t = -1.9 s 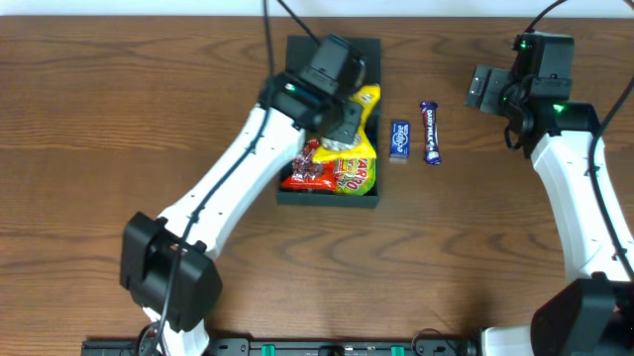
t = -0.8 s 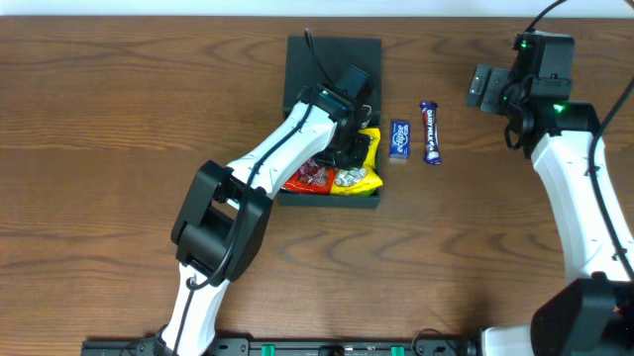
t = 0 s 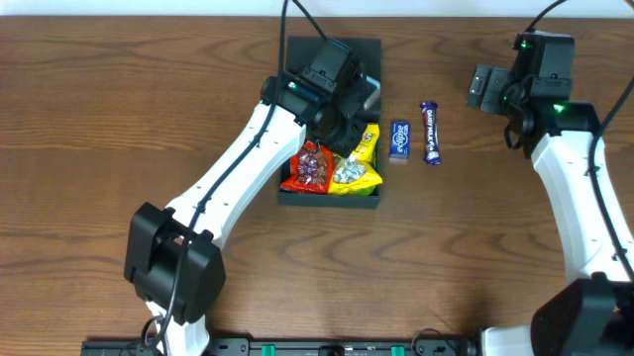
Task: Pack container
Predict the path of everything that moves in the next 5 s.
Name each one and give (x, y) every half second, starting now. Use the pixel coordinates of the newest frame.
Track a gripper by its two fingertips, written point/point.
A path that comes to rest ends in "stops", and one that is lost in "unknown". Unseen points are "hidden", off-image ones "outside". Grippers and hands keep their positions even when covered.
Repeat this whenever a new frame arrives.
left gripper: (344, 152)/(354, 144) (352, 177)/(363, 169) (355, 183)/(366, 176) (354, 185)/(366, 178) (354, 188)/(366, 181) (355, 163)/(366, 157) (337, 159)/(348, 154) (319, 155)/(329, 152) (303, 147)/(312, 143) (292, 121)/(299, 113) (266, 109)/(273, 99)
right gripper: (469, 103)/(477, 67) (469, 103)/(477, 67) (469, 103)/(477, 67) (469, 103)/(477, 67) (469, 103)/(477, 67) (469, 103)/(477, 67) (469, 103)/(477, 67) (469, 103)/(477, 67) (467, 103)/(475, 68) (460, 106)/(467, 71) (435, 120)/(450, 104)

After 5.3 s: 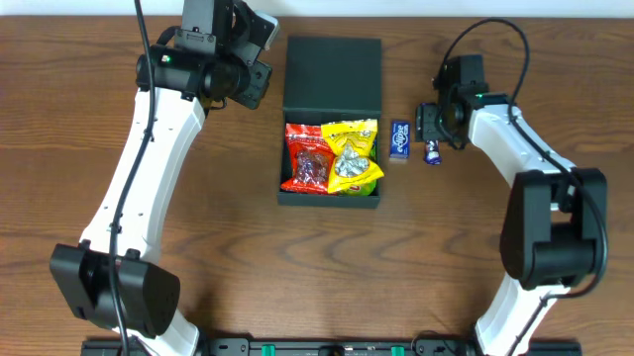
purple Dairy Milk bar: (430, 133) (430, 133) (430, 133) (431, 133) (413, 102) (373, 74) (331, 117) (321, 130) stops
left gripper: (252, 104)/(258, 93) (253, 104)/(259, 93) (253, 104)/(259, 93) (253, 104)/(259, 93) (239, 97)/(244, 86) (219, 90)/(221, 79) (201, 87)/(203, 76) stops
right gripper: (418, 129)/(440, 129) (420, 132)/(440, 132) (420, 134)/(438, 134) (424, 134)/(438, 134) (408, 110)/(421, 107) (376, 88)/(385, 81) (345, 126)/(346, 114) (336, 142)/(338, 122) (346, 129)/(350, 110) (388, 110)/(403, 107) (392, 119)/(414, 120)

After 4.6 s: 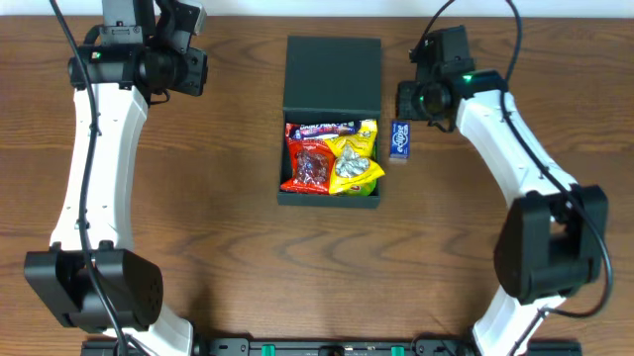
blue Eclipse mint pack: (399, 139) (399, 139) (400, 141) (397, 141) (378, 132) (359, 123) (348, 154) (348, 158) (340, 155) (334, 152) (331, 152)
right gripper: (398, 107)/(416, 107) (390, 122)/(413, 123) (389, 128)/(412, 131) (388, 129)/(408, 132) (369, 124)/(389, 125) (349, 119)/(369, 119) (336, 149)/(360, 146) (335, 152)/(360, 150) (328, 151)/(352, 149) (325, 144)/(349, 142) (335, 107)/(354, 108)

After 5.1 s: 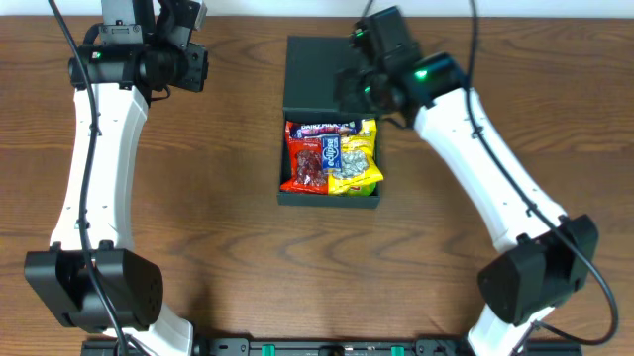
dark green hinged box lid: (333, 74) (333, 74) (333, 74) (332, 71) (330, 60) (332, 88) (330, 153) stops
left gripper: (200, 82)/(202, 71) (232, 70)/(232, 65) (259, 74)/(259, 70) (283, 79)/(283, 75) (279, 62)/(279, 57) (268, 60)/(268, 55) (253, 92)/(253, 88) (246, 119)/(246, 115) (245, 167)/(245, 162) (249, 239)/(249, 234) (243, 268)/(249, 256)
right gripper: (337, 100)/(355, 101) (408, 90)/(416, 90) (397, 89)/(402, 88) (382, 87)/(383, 81) (385, 72)/(386, 63) (389, 82)/(389, 75) (356, 108)/(356, 104) (383, 106)/(383, 101) (392, 138)/(392, 133) (399, 228)/(400, 223) (410, 276)/(406, 264)

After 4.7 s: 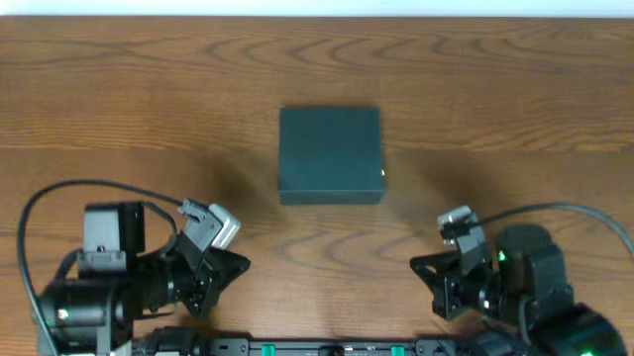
left gripper: (250, 265)/(250, 261) (239, 270)/(248, 252) (228, 276)/(246, 243) (197, 250)/(236, 222) (158, 217)/(216, 217) (154, 213)/(210, 209) stops
right gripper: (410, 266)/(411, 261) (409, 283)/(402, 266) (409, 299)/(393, 271) (408, 312)/(385, 275) (408, 312)/(385, 275) (408, 312)/(385, 275) (410, 310)/(388, 270) (411, 308)/(390, 266) (413, 306)/(392, 261) (411, 312)/(391, 268) (410, 317)/(390, 274)

